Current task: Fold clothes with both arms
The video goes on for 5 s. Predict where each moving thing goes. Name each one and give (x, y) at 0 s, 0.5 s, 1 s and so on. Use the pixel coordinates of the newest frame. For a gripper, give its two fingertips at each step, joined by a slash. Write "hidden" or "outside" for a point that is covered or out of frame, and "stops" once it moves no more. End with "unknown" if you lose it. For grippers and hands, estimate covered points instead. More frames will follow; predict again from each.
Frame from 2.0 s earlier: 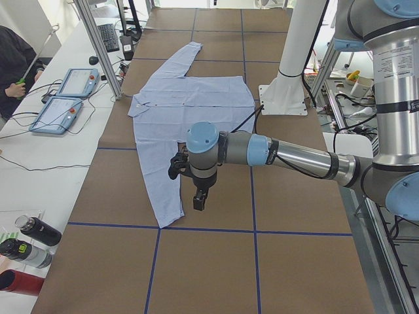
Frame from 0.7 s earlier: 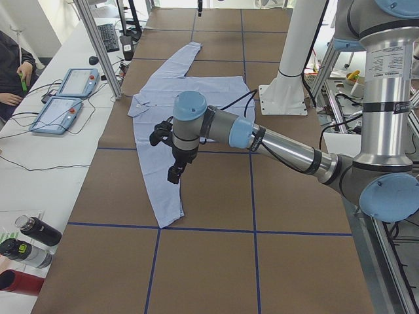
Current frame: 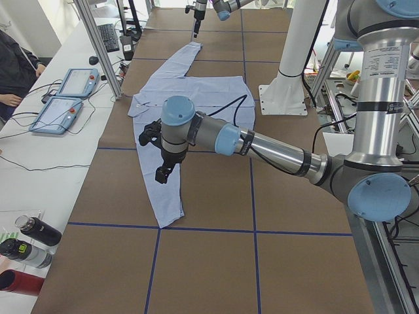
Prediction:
robot's right gripper: (195, 38)/(197, 35) (196, 44)/(197, 41) (198, 46)/(199, 43) (199, 47)/(200, 44) (199, 47)/(200, 46) (195, 47)/(195, 47) (181, 54)/(181, 54) (175, 71)/(175, 70) (172, 90)/(172, 89) (177, 101)/(177, 101) (177, 109)/(177, 102)

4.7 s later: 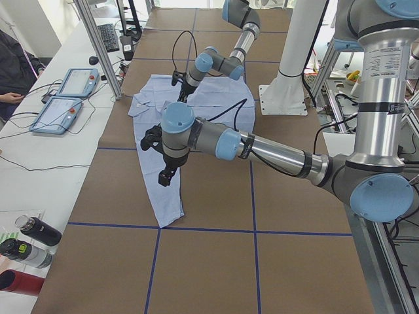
robot's left gripper: (167, 183)/(181, 164) (167, 182)/(181, 164) (166, 183)/(180, 164) (157, 189)/(169, 170) (143, 207)/(156, 187) (144, 225)/(155, 204) (161, 231)/(168, 210) (173, 226)/(178, 206) (176, 223)/(181, 203) (178, 221)/(183, 202) (178, 219)/(182, 204)
robot's right gripper: (178, 104)/(178, 103) (176, 110)/(177, 101) (174, 108)/(176, 97) (168, 92)/(170, 82) (171, 67)/(171, 58) (178, 46)/(176, 38) (183, 40)/(181, 33) stops

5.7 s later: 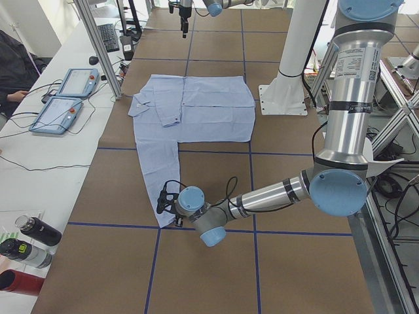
light blue shirt: (184, 123) (184, 123) (184, 122) (186, 118) (189, 115) (191, 112) (192, 110) stops
robot's left gripper: (177, 218)/(180, 206) (177, 214)/(177, 209) (177, 204)/(177, 204) (172, 179)/(172, 178) (161, 134)/(161, 134) (166, 97)/(166, 97) (174, 78)/(174, 77) (181, 76)/(181, 76) (192, 82)/(192, 82) (202, 84)/(201, 80) (203, 90)/(203, 78)

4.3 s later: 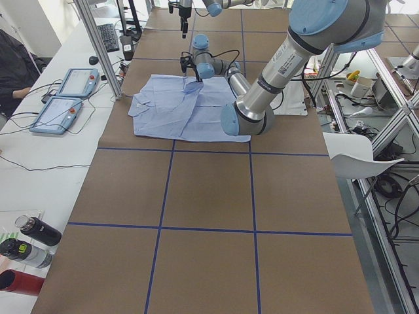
robot's left gripper: (198, 82)/(198, 82) (203, 86)/(202, 78) (206, 97)/(207, 84) (213, 110)/(215, 97) (221, 131)/(224, 117) (233, 139)/(235, 125) (241, 141)/(242, 132) (243, 143)/(244, 134) (246, 143)/(246, 136) (246, 142)/(246, 138) (246, 140)/(246, 139)
robot's right gripper: (184, 39)/(182, 32) (184, 39)/(182, 33) (190, 47)/(190, 40) (217, 60)/(218, 53) (235, 62)/(236, 55) stops

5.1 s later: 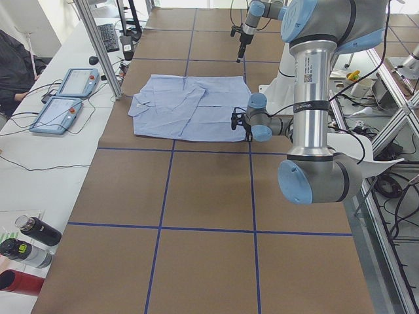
light blue shirt: (193, 109) (193, 108) (192, 107) (192, 107) (192, 107) (192, 107) (192, 107) (192, 106) (199, 101) (205, 97) (203, 99)
robot's left gripper: (246, 139)/(246, 139) (247, 136)/(247, 136) (247, 128)/(247, 128) (247, 127)/(247, 127) (247, 127)/(247, 127) (247, 127)/(247, 127) (247, 127)/(247, 127) (247, 126)/(247, 126) (253, 115)/(253, 115) (267, 98)/(267, 98) (263, 90)/(263, 90)
robot's right gripper: (237, 63)/(238, 57) (237, 66)/(238, 61) (236, 72)/(236, 68) (237, 76)/(237, 72) (239, 78)/(240, 75) (240, 79)/(240, 76) (241, 79)/(241, 78) (241, 77)/(241, 77) (246, 64)/(246, 63) (255, 47)/(255, 47) (249, 40)/(249, 40)

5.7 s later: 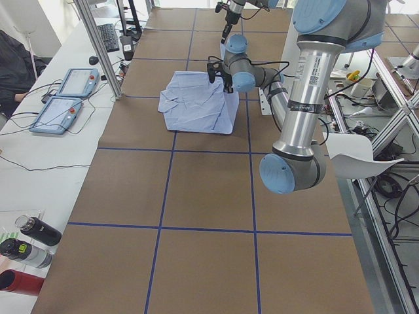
light blue shirt: (201, 102) (196, 102) (194, 102) stops
robot's left gripper: (226, 92)/(226, 91) (200, 94)/(200, 93) (183, 109)/(183, 109) (177, 118)/(177, 118) (175, 119)/(175, 119) (171, 120)/(172, 118) (170, 122)/(174, 110) (191, 130)/(195, 115) (211, 134)/(213, 119) (214, 134)/(217, 120) (217, 135)/(220, 121)
robot's right gripper: (223, 44)/(223, 44) (203, 46)/(203, 46) (192, 58)/(192, 58) (186, 61)/(187, 61) (185, 60)/(185, 60) (184, 62)/(184, 61) (180, 59)/(182, 54) (179, 57)/(182, 50) stops

